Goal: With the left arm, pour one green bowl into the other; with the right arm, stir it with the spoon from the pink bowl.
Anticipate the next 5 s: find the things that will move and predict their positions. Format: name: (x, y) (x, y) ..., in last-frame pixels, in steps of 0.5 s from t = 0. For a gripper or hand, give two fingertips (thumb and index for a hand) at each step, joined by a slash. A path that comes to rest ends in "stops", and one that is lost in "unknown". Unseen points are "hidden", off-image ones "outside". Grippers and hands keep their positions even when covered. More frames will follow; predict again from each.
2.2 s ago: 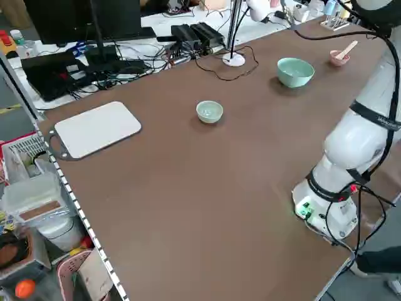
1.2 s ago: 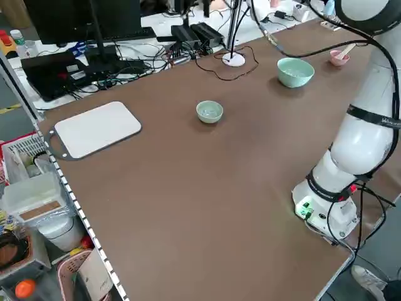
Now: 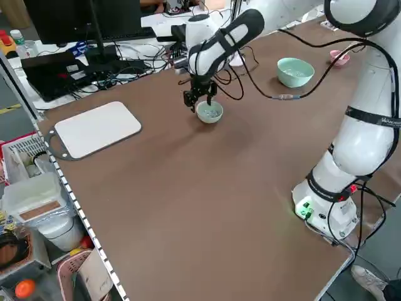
small green bowl: (209, 112) (208, 111) (208, 111) (207, 111) (219, 79) (232, 48) (249, 42) (266, 44) (273, 44) (276, 45) (279, 44)
robot's left gripper: (208, 104)/(194, 111) (206, 109)/(193, 115) (202, 116)/(193, 121) (196, 115)/(195, 115) (198, 81)/(198, 81) (220, 46)/(220, 47) (246, 35)/(245, 36) (265, 42)/(265, 42) (277, 47)/(277, 47) (277, 51)/(277, 51) (286, 46)/(286, 46)
robot's right gripper: (365, 20)/(364, 13) (360, 30)/(358, 23) (356, 44)/(356, 37) (352, 48)/(353, 40) (350, 48)/(352, 41) (353, 47)/(354, 41) (353, 49)/(355, 44) (354, 48)/(356, 43) (353, 46)/(355, 42) stops

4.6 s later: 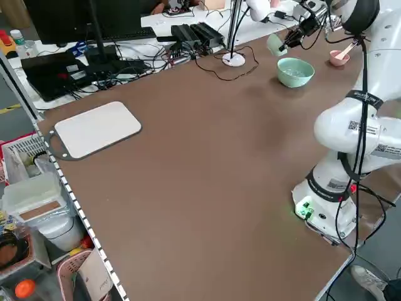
small green bowl: (276, 45) (280, 44) (283, 43) (288, 44) (294, 49) (294, 49) (292, 48) (284, 49) (275, 51) (260, 60) (242, 71)
light wooden spoon: (346, 51) (345, 51) (345, 50) (345, 47) (349, 28) (352, 21) (354, 17) (346, 18) (337, 20) (328, 32) (320, 45)
robot's left gripper: (279, 50)/(279, 51) (287, 47)/(287, 47) (287, 48)/(287, 49) (289, 52)/(290, 52) (296, 57)/(296, 58) (292, 61)/(293, 61) (292, 57)/(292, 58) (287, 60)/(287, 60) (279, 57)/(280, 57) (263, 59)/(263, 60) (238, 66)/(238, 66)
robot's right gripper: (353, 46)/(354, 43) (353, 44)/(353, 44) (353, 44)/(353, 43) (354, 37)/(354, 37) (360, 15)/(361, 14) (364, 1)/(364, 0) outside outside outside outside (335, 20)/(335, 20)

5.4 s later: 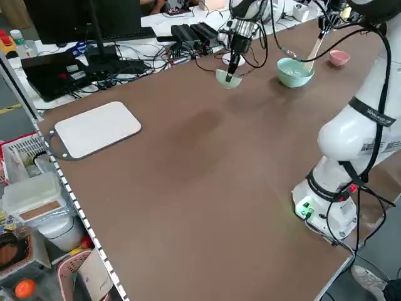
small green bowl: (229, 79) (224, 90) (220, 101) (218, 105) (216, 108) stops
light wooden spoon: (313, 56) (310, 60) (307, 63) (303, 62) (299, 60) (297, 59) (298, 60) (299, 61) (296, 60) (296, 57) (297, 53)
human hand: (152, 11)/(151, 15) outside outside outside outside (161, 9)/(160, 13) outside outside outside outside outside
robot's left gripper: (228, 81)/(228, 81) (217, 96)/(217, 96) (214, 106)/(214, 107) (213, 110)/(212, 111) (215, 103)/(210, 109) (214, 67)/(206, 75) (227, 23)/(216, 30) (231, 3)/(217, 10) outside/(223, 1) outside/(220, 2) outside
robot's right gripper: (322, 37)/(321, 37) (316, 41)/(315, 42) (314, 48)/(314, 48) (310, 49)/(309, 49) (305, 48)/(304, 47) (305, 44)/(304, 44) (307, 46)/(306, 46) (307, 49)/(306, 49) (303, 44)/(303, 44) (306, 44)/(305, 44) (308, 44)/(307, 44)

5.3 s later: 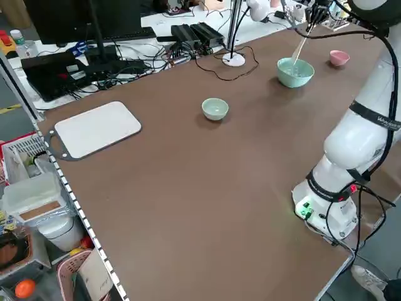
light wooden spoon: (298, 51) (311, 42) (323, 33) (333, 29) (339, 32) (342, 38) (345, 43) (347, 48) stops
robot's right gripper: (309, 31)/(308, 31) (322, 6)/(321, 6) (336, 2)/(335, 2) (347, 12)/(347, 11) (352, 16)/(352, 15) (357, 26)/(357, 26) (360, 33)/(360, 32) (360, 36)/(360, 35) (358, 38)/(358, 37) (356, 40)/(356, 39) (355, 41)/(355, 40)

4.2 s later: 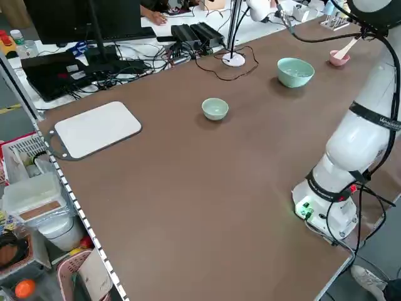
robot's right gripper: (357, 39)/(357, 38) (356, 40)/(356, 39) (355, 41)/(355, 40) (353, 43)/(354, 38) (352, 45)/(353, 37) (352, 46)/(353, 36) (351, 43)/(352, 34) (356, 38)/(355, 31) (359, 18)/(356, 15) outside outside

